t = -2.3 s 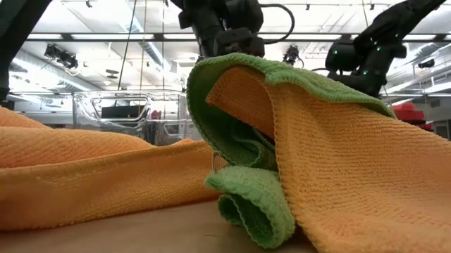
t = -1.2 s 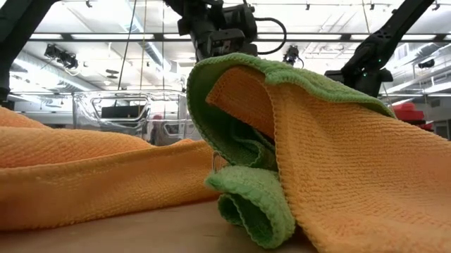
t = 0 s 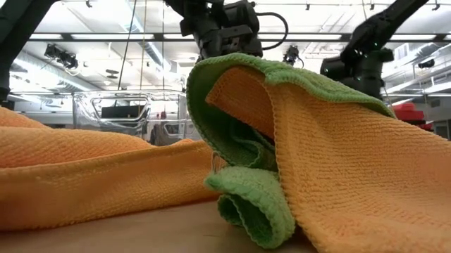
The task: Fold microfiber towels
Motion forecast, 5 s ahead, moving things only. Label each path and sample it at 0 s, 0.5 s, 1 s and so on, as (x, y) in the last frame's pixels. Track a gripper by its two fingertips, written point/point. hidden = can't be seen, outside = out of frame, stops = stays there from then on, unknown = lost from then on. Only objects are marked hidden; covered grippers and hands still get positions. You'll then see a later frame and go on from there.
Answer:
robot's left gripper: (247, 107)/(248, 104) (257, 103)/(259, 97) (254, 120)/(264, 119) (246, 136)/(257, 140) (245, 143)/(253, 149) (248, 145)/(249, 146) (255, 111)/(255, 111) (268, 96)/(267, 97) (284, 89)/(284, 90) (290, 81)/(289, 81) (285, 84)/(284, 84)
robot's right gripper: (361, 142)/(361, 142) (360, 146)/(365, 149) (352, 130)/(360, 137) (348, 114)/(356, 122) (348, 111)/(355, 120) (348, 110)/(355, 119) (342, 95)/(344, 108) (329, 82)/(329, 96) (334, 73)/(329, 81) (345, 67)/(340, 82) (319, 75)/(319, 83)

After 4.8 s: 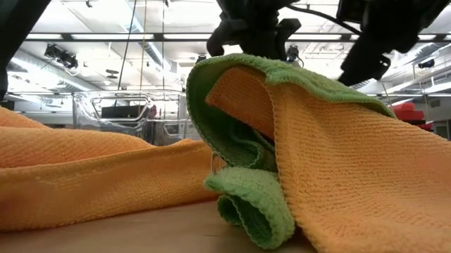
blue microfiber towel: hidden hidden hidden hidden hidden hidden (289, 100) (289, 100) (289, 100) (288, 98) (283, 88)
robot's left gripper: (290, 80)/(288, 81) (283, 86)/(281, 86) (285, 85)/(283, 86) (284, 86)/(283, 86) (239, 112)/(234, 109) (251, 125)/(244, 125) (249, 135)/(241, 135) (248, 137)/(242, 139) (247, 137)/(247, 137) (252, 117)/(251, 117) (258, 97)/(258, 97)
robot's right gripper: (340, 73)/(335, 89) (301, 85)/(307, 87) (288, 92)/(296, 91) (288, 103)/(292, 101) (291, 106)/(292, 106) (299, 89)/(301, 90) (305, 93)/(306, 94) (305, 93)/(306, 94) (304, 93)/(306, 94) (304, 92)/(305, 94) (300, 83)/(301, 86)

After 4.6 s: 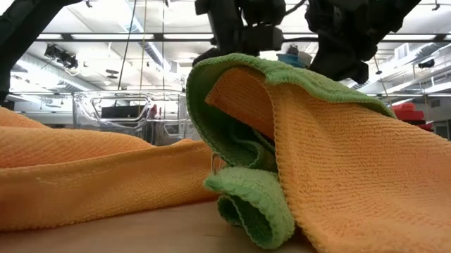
blue microfiber towel: (288, 97) (282, 86) (277, 74) (262, 63) (243, 57) (254, 55) (285, 49) (323, 56) (352, 74) (368, 85) (382, 91)
robot's left gripper: (253, 113)/(253, 113) (259, 95)/(258, 95) (244, 88)/(244, 87) (235, 78)/(235, 78) (232, 74)/(232, 73) (232, 74)/(231, 73) (252, 70)/(251, 70) (289, 65)/(288, 65) (302, 76)/(301, 76) (315, 86)/(314, 86) (282, 85)/(281, 84)
robot's right gripper: (303, 91)/(304, 93) (296, 78)/(298, 80) (286, 61)/(287, 65) (269, 49)/(271, 53) (247, 45)/(249, 49) (248, 44)/(250, 49) (277, 35)/(279, 39) (339, 60)/(340, 64) (350, 89)/(351, 92) (385, 60)/(385, 85) (375, 69)/(379, 82)

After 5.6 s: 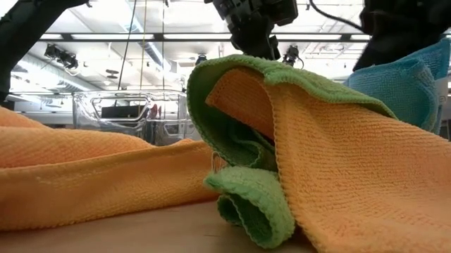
blue microfiber towel: (398, 98) (399, 99) (400, 99) (400, 100) (401, 101) (393, 104) (386, 107) (386, 107) (379, 101) (365, 87) (339, 82)
robot's left gripper: (275, 75)/(274, 72) (271, 76)/(271, 74) (265, 73)/(265, 73) (261, 73)/(260, 72) (255, 74)/(255, 73) (271, 58)/(266, 48) (296, 98)/(289, 83) (296, 102)/(291, 82) (290, 111)/(286, 104) (279, 71)/(278, 69) (266, 34)/(265, 31)
robot's right gripper: (353, 73)/(358, 89) (336, 73)/(345, 101) (324, 79)/(337, 112) (320, 92)/(332, 118) (325, 101)/(328, 107) (340, 73)/(340, 73) (340, 71)/(340, 71) (341, 70)/(341, 71) (341, 70)/(341, 71) (336, 45)/(336, 46) (334, 47)/(333, 48)

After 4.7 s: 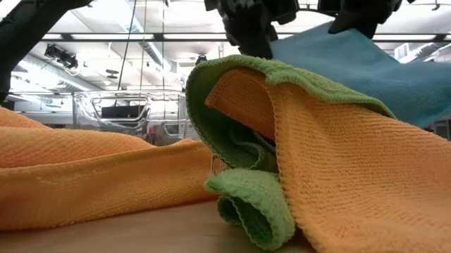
blue microfiber towel: (359, 82) (326, 83) (304, 110) (303, 112) hidden hidden (326, 97) (319, 82) (314, 68) (317, 66) (322, 76)
robot's left gripper: (269, 58)/(268, 57) (261, 32)/(261, 31) (254, 55)/(254, 54) (254, 58)/(253, 56) (263, 75)/(263, 72) (274, 67)/(275, 64) (282, 59)/(283, 57) (292, 30)/(292, 29) (286, 4)/(286, 3) (282, 5)/(282, 2) (283, 22)/(283, 20)
robot's right gripper: (333, 36)/(333, 37) (327, 61)/(327, 62) (312, 101)/(312, 102) (322, 109)/(323, 119) (318, 70)/(316, 86) (316, 47)/(320, 68) (291, 57)/(303, 67) (286, 54)/(300, 65) (304, 55)/(313, 62) (330, 51)/(331, 54) (337, 60)/(337, 61)

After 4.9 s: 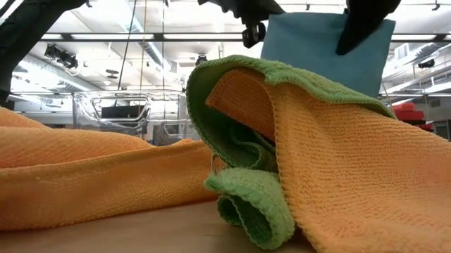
blue microfiber towel: (324, 73) (314, 88) (312, 93) (328, 89) (370, 142) stops
robot's left gripper: (282, 15)/(282, 13) (277, 41)/(277, 40) (261, 46)/(261, 44) (253, 32)/(250, 19) (242, 30)/(234, 6) (229, 32)/(226, 24) (240, 37)/(239, 32) (275, 65)/(275, 64) (297, 54)/(297, 52) (270, 1)/outside (259, 26)/(260, 19)
robot's right gripper: (340, 56)/(339, 58) (324, 74)/(323, 75) (323, 81)/(321, 82) (363, 67)/(347, 77) (405, 49)/(377, 70) (440, 85)/(415, 97) (448, 82)/(423, 95) (405, 94)/(383, 106) (351, 115)/(340, 121) (336, 129)/(324, 133) (349, 140)/(334, 142)

